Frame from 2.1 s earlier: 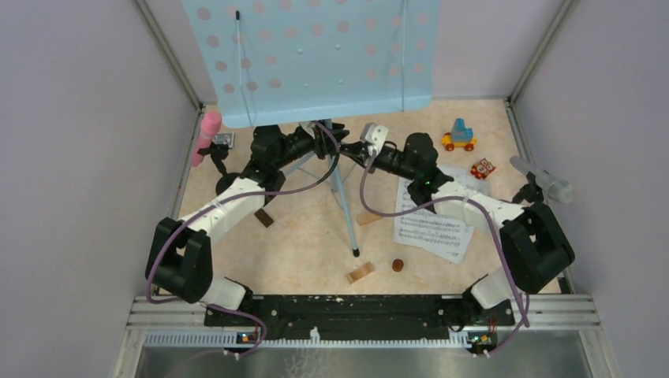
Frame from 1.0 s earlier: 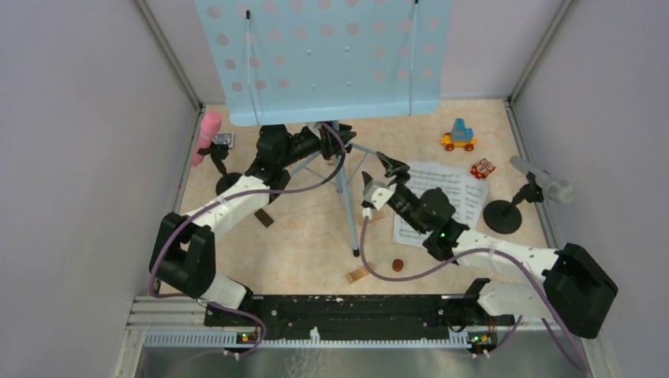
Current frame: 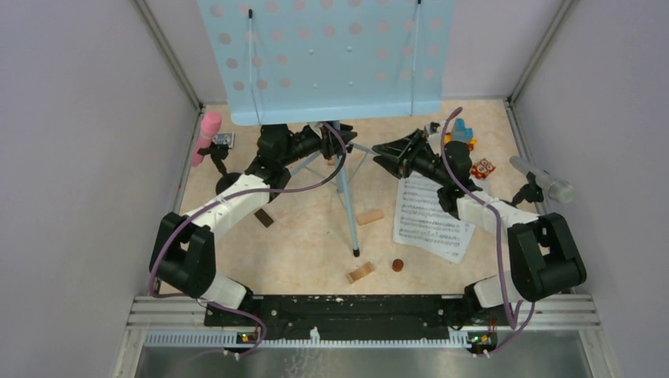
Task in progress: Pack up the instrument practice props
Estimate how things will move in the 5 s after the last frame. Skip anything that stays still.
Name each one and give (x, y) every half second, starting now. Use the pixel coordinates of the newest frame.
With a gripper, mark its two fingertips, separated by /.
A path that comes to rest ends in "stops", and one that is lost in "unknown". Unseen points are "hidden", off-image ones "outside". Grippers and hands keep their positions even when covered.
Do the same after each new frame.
light blue music stand: (328, 92) (329, 92) (329, 92) (331, 92) (335, 94) (343, 99) stops
robot's right gripper: (373, 148)/(374, 157) (359, 133)/(359, 139) (350, 148)/(350, 151) (346, 148)/(346, 148) (346, 160)/(346, 160) (349, 162)/(349, 162) (351, 184)/(362, 164) (385, 169)/(411, 162) (377, 159)/(383, 167) (364, 158)/(363, 163) (354, 156)/(354, 159)

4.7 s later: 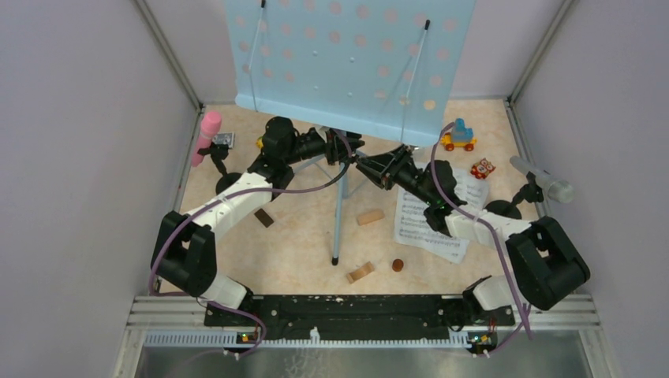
robot's right gripper: (357, 160)/(357, 164) (353, 156)/(353, 157) (349, 156)/(350, 156) (351, 163)/(352, 162) (358, 166)/(359, 164) (379, 183)/(391, 175) (376, 158)/(383, 161) (361, 157)/(363, 161) (358, 158)/(360, 162) stops

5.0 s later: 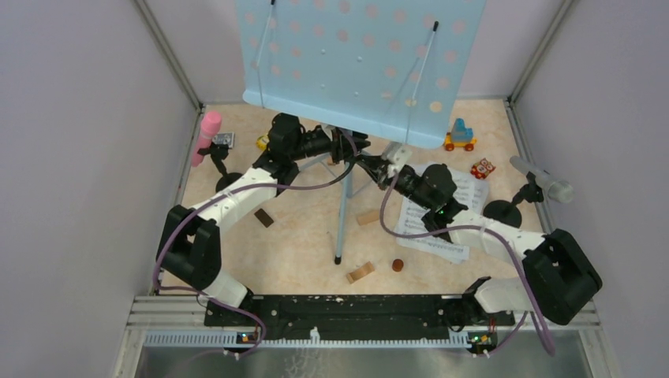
light blue music stand: (356, 100) (353, 100) (353, 101) (352, 101) (352, 101) (352, 101) (348, 101) (348, 105) (355, 111) (363, 110) (377, 106)
robot's left gripper: (368, 138)/(370, 144) (366, 137)/(368, 143) (352, 141)/(367, 164) (341, 144)/(358, 167) (334, 186)/(351, 204) (346, 198)/(356, 207) (351, 203)/(354, 205) (341, 195)/(344, 197) (334, 186)/(345, 194) (336, 198)/(345, 206) (347, 200)/(348, 201)
robot's right gripper: (356, 160)/(356, 160) (353, 174)/(358, 159) (366, 201)/(386, 178) (385, 197)/(409, 181) (371, 172)/(388, 152) (361, 158)/(368, 146) (358, 155)/(360, 152) (345, 159)/(347, 157) (348, 163)/(350, 161) (352, 167)/(354, 164) (362, 168)/(365, 164)

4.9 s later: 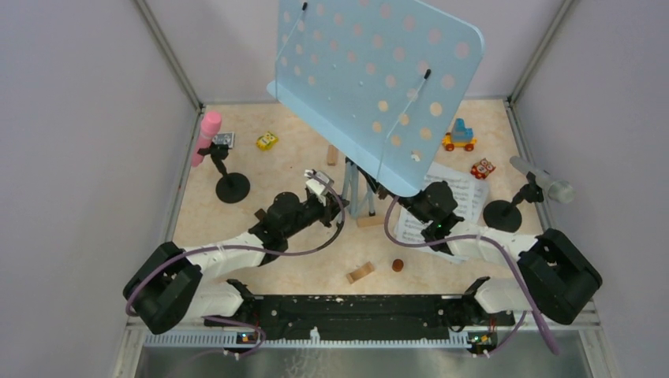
light blue music stand: (374, 104) (387, 112) (385, 116) (371, 106) (370, 101) (380, 112) (388, 117) (395, 119) (371, 119) (367, 105) (368, 105)
robot's left gripper: (346, 199)/(347, 200) (351, 202)/(351, 203) (342, 201)/(354, 211) (345, 194)/(359, 205) (354, 192)/(356, 193) (361, 199)/(364, 202) (357, 195)/(371, 208) (348, 188)/(366, 212) (357, 172)/(375, 197) (369, 177)/(379, 190) (369, 175)/(378, 187)
robot's right gripper: (359, 166)/(362, 163) (371, 174)/(377, 168) (365, 171)/(367, 168) (358, 163)/(360, 161) (361, 161)/(363, 159) (371, 173)/(384, 164) (380, 171)/(381, 171) (374, 176)/(374, 175) (364, 180)/(364, 179) (361, 173)/(370, 161) (371, 185)/(388, 173)

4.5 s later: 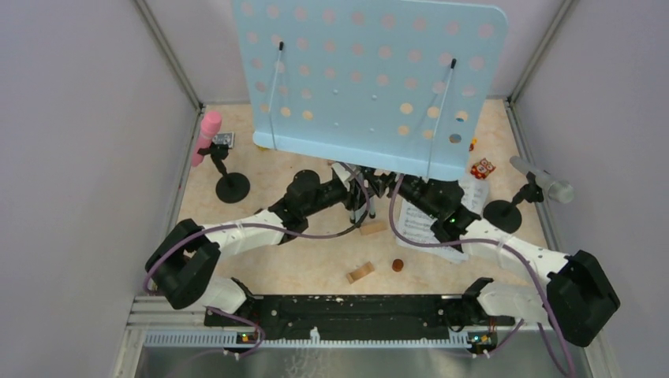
light blue music stand: (367, 104) (368, 105) (369, 107) (371, 107) (383, 100) (394, 94) (378, 105) (359, 131) (358, 140) (365, 147) (370, 154)
robot's left gripper: (369, 177)/(378, 190) (370, 176)/(379, 188) (374, 182)/(381, 197) (370, 185)/(380, 205) (370, 191)/(380, 209) (365, 190)/(378, 204) (342, 218)/(352, 225) (328, 235)/(339, 240) (332, 230)/(345, 232) (338, 223)/(350, 225) (327, 222)/(338, 224)
robot's right gripper: (361, 172)/(371, 160) (372, 186)/(390, 173) (364, 188)/(381, 171) (355, 181)/(372, 166) (351, 174)/(362, 163) (349, 159)/(360, 154) (334, 179)/(345, 180) (327, 192)/(338, 195) (327, 188)/(338, 192) (341, 181)/(362, 182) (377, 169)/(404, 168)

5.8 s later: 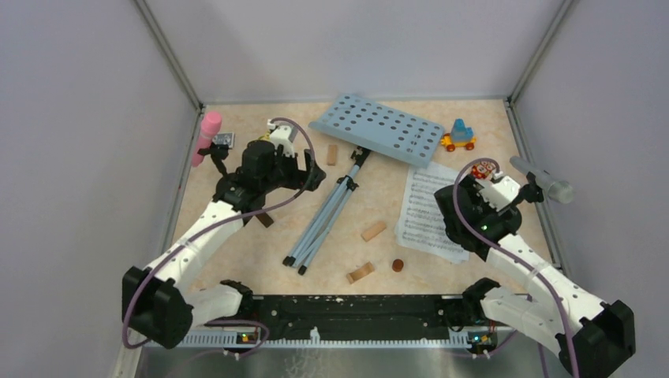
silver microphone with black stand: (527, 195) (529, 194) (538, 195) (548, 188) (496, 178) (414, 179) (387, 170) (379, 174) (368, 190) stops
robot's left gripper: (299, 169)/(325, 174) (296, 181)/(320, 193) (294, 186)/(318, 200) (292, 185)/(316, 200) (292, 185)/(316, 200) (287, 184)/(312, 199) (281, 182)/(308, 196) (280, 185)/(307, 198) (279, 186)/(306, 199) (287, 185)/(312, 202) (310, 167)/(329, 191)
robot's right gripper: (466, 191)/(491, 212) (514, 199)/(532, 224) (528, 193)/(533, 199) (537, 189)/(539, 192) (492, 169)/(496, 171) (391, 188)/(394, 187) (385, 169)/(389, 169) (376, 177)/(380, 176) (362, 196)/(365, 196) (353, 205)/(369, 198) (387, 204)/(399, 194)

